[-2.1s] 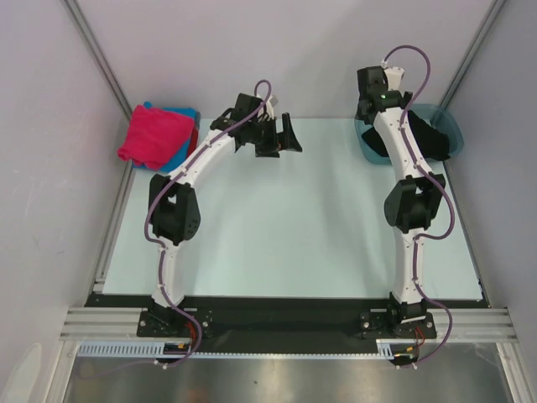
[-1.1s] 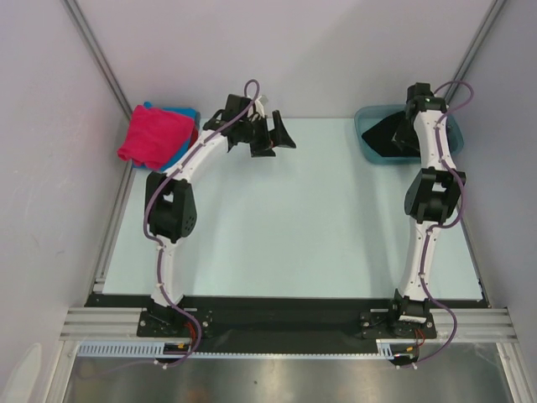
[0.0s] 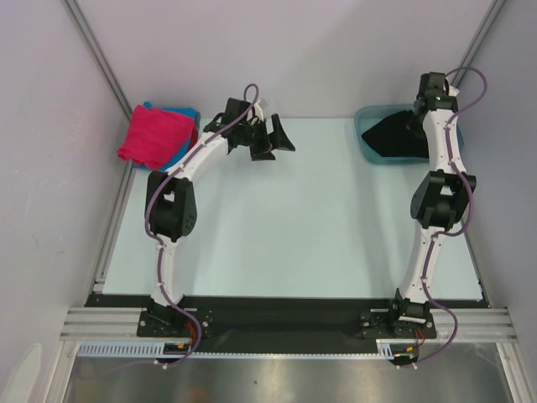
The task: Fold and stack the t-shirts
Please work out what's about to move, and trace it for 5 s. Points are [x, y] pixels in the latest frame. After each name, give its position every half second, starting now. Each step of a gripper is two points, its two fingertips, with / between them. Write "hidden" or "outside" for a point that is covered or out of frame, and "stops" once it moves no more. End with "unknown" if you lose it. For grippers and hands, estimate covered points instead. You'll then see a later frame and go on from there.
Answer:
black t-shirt: [408, 137] [408, 137] [408, 137] [408, 137] [406, 134] [395, 112] [374, 91] [350, 130] [322, 169] [288, 186] [324, 185]
robot's left gripper: [276, 158]/[294, 149] [276, 158]/[294, 149] [274, 160]/[293, 151] [273, 159]/[292, 151] [273, 161]/[291, 152] [271, 167]/[289, 157] [257, 168]/[278, 158] [225, 134]/[249, 121] [222, 144]/[245, 131] [218, 133]/[243, 122] [234, 131]/[258, 120]
robot's right gripper: [420, 135]/[420, 135] [410, 130]/[433, 142] [412, 143]/[425, 149] [423, 147]/[423, 147] [416, 127]/[416, 127] [423, 52]/[423, 52] [368, 38]/[368, 38] [331, 132]/[331, 132] [324, 121]/[324, 121] [288, 145]/[288, 145] [345, 140]/[345, 140]

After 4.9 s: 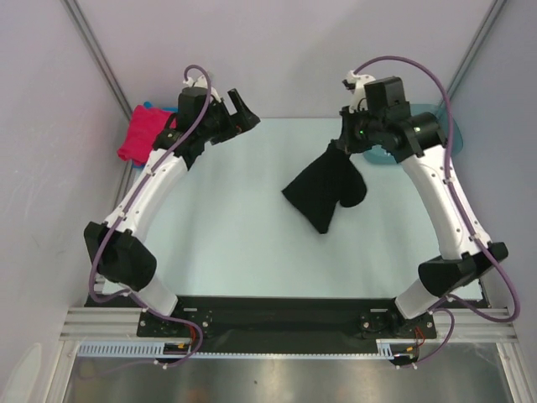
black t-shirt: [326, 185] [315, 189] [303, 190] [300, 191] [300, 191] [300, 190] [303, 186] [316, 173] [301, 206] [330, 220] [330, 218]
robot's left gripper: [233, 130]/[257, 119] [234, 131]/[258, 120] [231, 128]/[255, 118] [267, 170]/[287, 159] [271, 165]/[291, 154] [271, 165]/[291, 154] [269, 169]/[289, 158] [263, 168]/[284, 158] [256, 171]/[277, 160] [249, 180]/[271, 170] [266, 182]/[285, 170]
robot's right gripper: [340, 143]/[340, 143] [301, 143]/[301, 143] [289, 166]/[312, 160] [311, 162]/[333, 161] [302, 160]/[321, 161] [304, 172]/[312, 174] [307, 161]/[307, 161] [327, 124]/[327, 124] [353, 166]/[353, 166] [418, 171]/[418, 171] [394, 149]/[394, 149]

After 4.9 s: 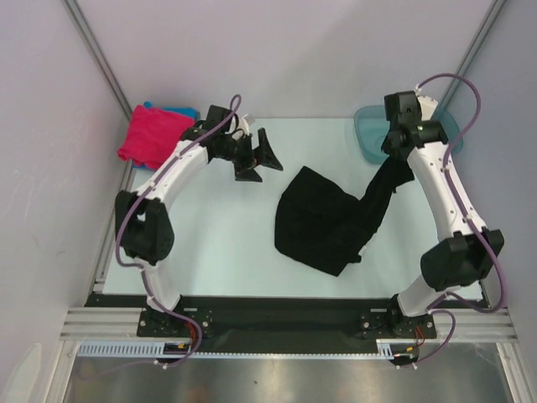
black t-shirt: [331, 218] [327, 217] [325, 216] [325, 216] [321, 208] [298, 188] [286, 184] [282, 177] [274, 153] [281, 163] [295, 180]
robot's left gripper: [263, 180]/[282, 169] [276, 180]/[294, 170] [285, 185]/[301, 177] [295, 190]/[295, 190] [272, 152]/[272, 152] [233, 162]/[233, 162] [183, 172]/[183, 172] [177, 165]/[177, 165] [157, 137]/[157, 137] [160, 150]/[160, 150] [176, 170]/[199, 148]
robot's right gripper: [397, 152]/[397, 152] [380, 139]/[380, 139] [369, 137]/[369, 137] [364, 138]/[364, 138] [374, 148]/[374, 148] [379, 147]/[379, 147] [379, 135]/[379, 135] [381, 132]/[381, 132] [400, 108]/[400, 108] [427, 97]/[427, 97] [404, 87]/[404, 87]

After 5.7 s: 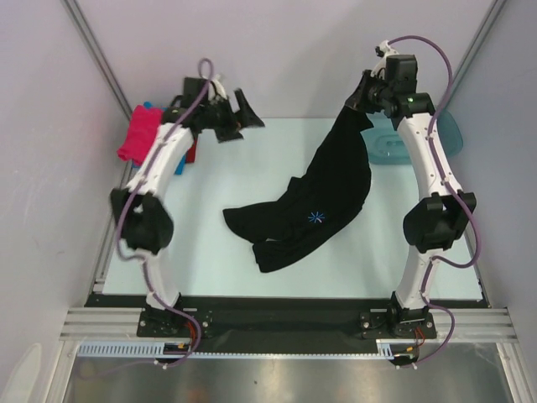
black t-shirt: [313, 201] [313, 201] [313, 201] [313, 201] [313, 201] [313, 201] [313, 201] [306, 199] [292, 193] [291, 185] [297, 171]
robot's left gripper: [244, 136]/[263, 125] [267, 177]/[285, 167] [273, 176]/[293, 170] [275, 176]/[295, 171] [283, 178]/[301, 173] [292, 182]/[297, 181] [296, 183]/[296, 183] [287, 179]/[287, 179] [252, 135]/[252, 135] [201, 140]/[201, 140] [186, 132]/[186, 132]
robot's right gripper: [348, 102]/[348, 102] [353, 104]/[353, 104] [354, 108]/[354, 108] [354, 109]/[354, 109] [354, 109]/[354, 109] [354, 111]/[354, 111] [354, 114]/[354, 114] [355, 119]/[355, 119] [359, 126]/[359, 126] [406, 117]/[406, 117] [432, 85]/[432, 85]

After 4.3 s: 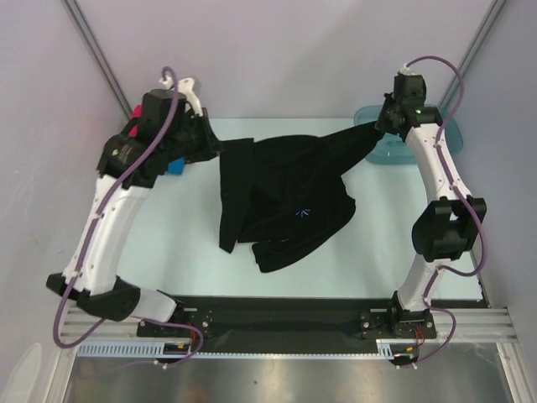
black t-shirt: [289, 191] [295, 176] [301, 156] [313, 143] [305, 197] [283, 229] [276, 235] [277, 233] [281, 221] [278, 207] [273, 197]
robot's left gripper: [222, 145]/[222, 145] [188, 127]/[188, 127] [158, 123]/[158, 123] [132, 99]/[132, 99] [191, 116]/[191, 116] [184, 171]/[184, 171] [174, 205]/[174, 205] [178, 192]/[178, 192] [198, 164]/[198, 164] [222, 134]/[222, 134] [202, 118]/[202, 118]
robot's right gripper: [384, 125]/[384, 125] [423, 91]/[423, 91] [468, 61]/[468, 61] [531, 39]/[531, 39] [414, 89]/[414, 89] [312, 172]/[312, 172] [297, 190]/[297, 190] [365, 156]/[365, 156] [360, 147]/[360, 147] [345, 131]/[345, 131] [344, 133]/[344, 133]

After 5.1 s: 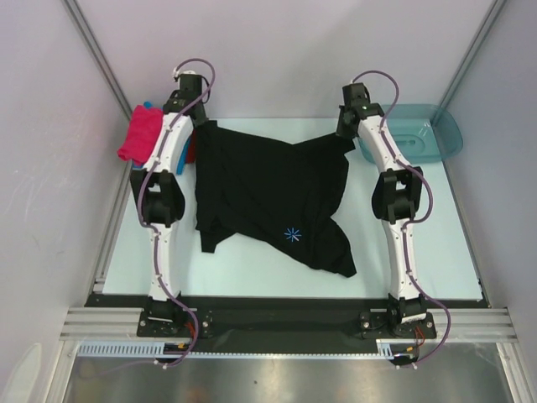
black t-shirt: [272, 195] [273, 198] [273, 198] [273, 198] [273, 198] [273, 198] [273, 198] [275, 199] [278, 201] [281, 209] [283, 214]
robot's left gripper: [194, 121]/[194, 121] [183, 139]/[209, 132] [196, 185]/[225, 178] [194, 201]/[223, 195] [193, 194]/[223, 189] [191, 181]/[221, 177] [190, 181]/[220, 176] [188, 180]/[218, 175] [193, 182]/[222, 177] [186, 182]/[215, 175] [197, 172]/[224, 164]
robot's right gripper: [344, 136]/[344, 136] [342, 147]/[361, 150] [351, 187]/[371, 191] [342, 244]/[361, 247] [337, 255]/[351, 258] [338, 256]/[351, 258] [343, 255]/[352, 257] [346, 259]/[346, 259] [350, 261]/[350, 261] [334, 240]/[352, 251] [341, 174]/[358, 182]

